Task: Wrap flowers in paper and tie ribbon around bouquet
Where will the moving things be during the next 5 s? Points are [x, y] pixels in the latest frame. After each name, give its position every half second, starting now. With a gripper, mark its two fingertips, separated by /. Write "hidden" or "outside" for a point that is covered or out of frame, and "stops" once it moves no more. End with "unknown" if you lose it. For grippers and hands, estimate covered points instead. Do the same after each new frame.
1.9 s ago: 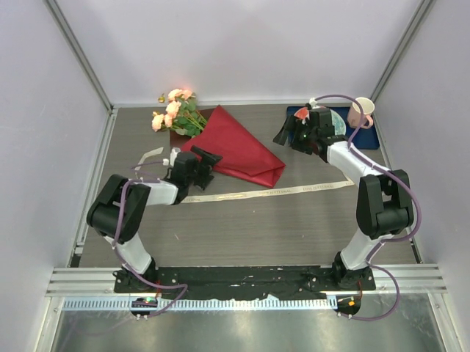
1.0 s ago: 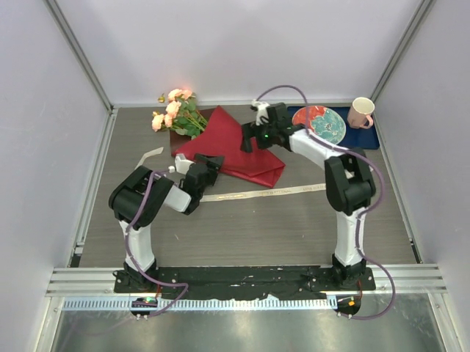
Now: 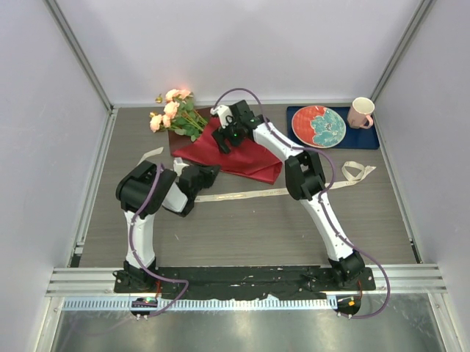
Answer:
rose bouquet in red paper: [217, 142] [217, 143] [219, 143] [228, 146] [236, 165] [240, 170] [240, 172] stops
robot's left gripper: [218, 167]/[219, 166] [218, 166]/[218, 165] [203, 171]/[206, 161] [186, 179]/[195, 169] [180, 191]/[190, 180] [178, 191]/[188, 181] [174, 193]/[186, 180] [144, 194]/[159, 174] [148, 194]/[163, 177] [152, 191]/[169, 177] [139, 197]/[155, 179]
robot's right gripper: [220, 153]/[232, 141] [224, 149]/[224, 149] [226, 148]/[226, 148] [230, 147]/[230, 147] [242, 173]/[242, 173] [241, 175]/[241, 175] [241, 185]/[243, 185] [261, 151]/[285, 154] [345, 168]/[361, 180] [335, 161]/[352, 168] [338, 166]/[340, 166]

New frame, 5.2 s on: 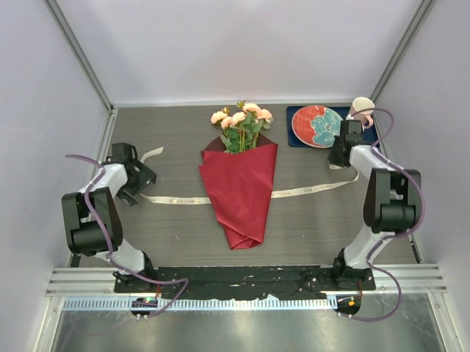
cream ribbon: [251, 194] [217, 187] [213, 188] [222, 186] [229, 185] stops
robot's left gripper: [137, 201]/[152, 183] [141, 193]/[143, 191] [144, 186]/[144, 186] [200, 168]/[200, 168] [254, 162]/[254, 162] [262, 172]/[263, 172] [267, 164]/[268, 164] [263, 190]/[263, 190] [251, 188]/[260, 188] [222, 180]/[233, 177] [190, 199]/[205, 187]
robot's right gripper: [331, 162]/[331, 162] [219, 145]/[219, 145] [175, 167]/[175, 167] [230, 166]/[246, 167] [275, 183]/[293, 180] [281, 187]/[288, 185] [275, 191]/[275, 191] [274, 184]/[274, 184] [267, 181]/[267, 181] [262, 166]/[266, 165] [267, 179]/[282, 179]

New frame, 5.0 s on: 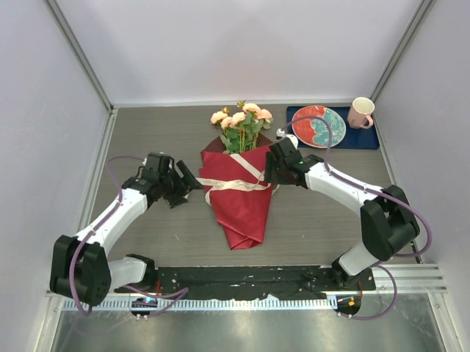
rose bouquet in red paper: [240, 175] [240, 175] [240, 175] [240, 175] [240, 175] [241, 174] [243, 170] [246, 167] [251, 165] stops
cream ribbon: [231, 185] [231, 185] [231, 185] [229, 186] [227, 187] [228, 192] [232, 194] stops
robot's left gripper: [188, 199]/[202, 187] [182, 202]/[196, 188] [179, 185]/[195, 179] [184, 189]/[184, 189] [167, 187]/[167, 187] [168, 183]/[168, 183] [127, 201]/[127, 201] [108, 220]/[108, 220] [110, 220]/[110, 220] [121, 175]/[121, 175] [149, 195]/[164, 174]
robot's right gripper: [267, 179]/[282, 180] [263, 187]/[274, 189] [264, 184]/[266, 184] [271, 186]/[271, 186] [270, 191]/[270, 191] [286, 189]/[286, 189] [329, 192]/[329, 192] [343, 184]/[343, 184] [351, 184]/[351, 184] [353, 176]/[353, 176] [354, 176]/[354, 176]

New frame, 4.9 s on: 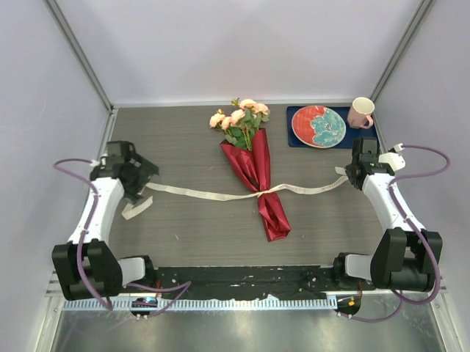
cream ribbon: [234, 195] [234, 195] [237, 196] [239, 196] [241, 192] [240, 187] [236, 192] [238, 195] [232, 194] stops
robot's left gripper: [143, 195]/[157, 174] [184, 189]/[197, 175] [190, 200]/[200, 188] [198, 198]/[198, 198] [238, 183]/[238, 183] [267, 172]/[267, 172] [254, 217]/[254, 217] [256, 208]/[256, 208] [252, 187]/[252, 187] [249, 192]/[249, 192] [244, 191]/[244, 191]
robot's right gripper: [354, 176]/[354, 176] [354, 175]/[354, 175] [353, 173]/[353, 173] [354, 172]/[354, 172] [337, 160]/[337, 160] [300, 130]/[300, 130] [233, 184]/[233, 184] [242, 197]/[254, 199] [251, 202]/[269, 193] [220, 215]/[229, 196] [214, 212]/[221, 195]

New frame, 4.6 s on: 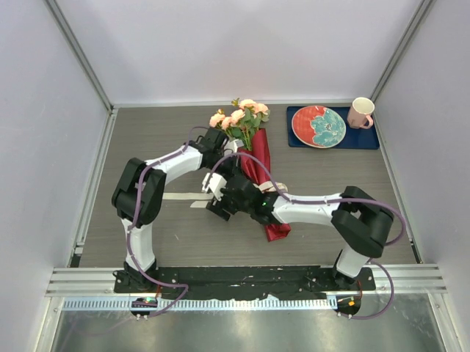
cream ribbon: [231, 194] [231, 194] [232, 194] [232, 196] [240, 196] [246, 194] stops
robot's left gripper: [249, 191]/[249, 191] [243, 192]/[243, 192] [241, 192]/[241, 192] [241, 195]/[241, 195] [249, 178]/[249, 178] [245, 171]/[245, 171] [249, 168]/[249, 168] [248, 174]/[248, 174] [246, 176]/[246, 176] [245, 173]/[245, 173] [244, 172]/[244, 172]
robot's right gripper: [215, 208]/[223, 191] [215, 213]/[221, 197] [219, 199]/[219, 198] [217, 213]/[217, 213] [250, 201]/[250, 201] [320, 195]/[320, 195] [331, 204]/[335, 207] [264, 194]/[278, 191] [259, 200]/[270, 192] stops

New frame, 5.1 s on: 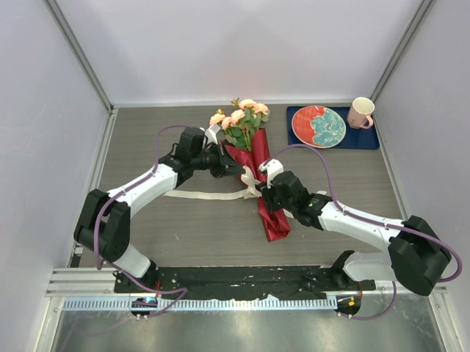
robot's left gripper: [244, 171]/[244, 171] [243, 172]/[243, 172] [241, 210]/[241, 210] [233, 199]/[251, 197] [248, 196]/[258, 199] [252, 195]/[258, 197] [256, 193]/[256, 193] [262, 190]/[262, 190] [258, 188]/[265, 189] [255, 191]/[261, 194] [262, 188]/[262, 188]

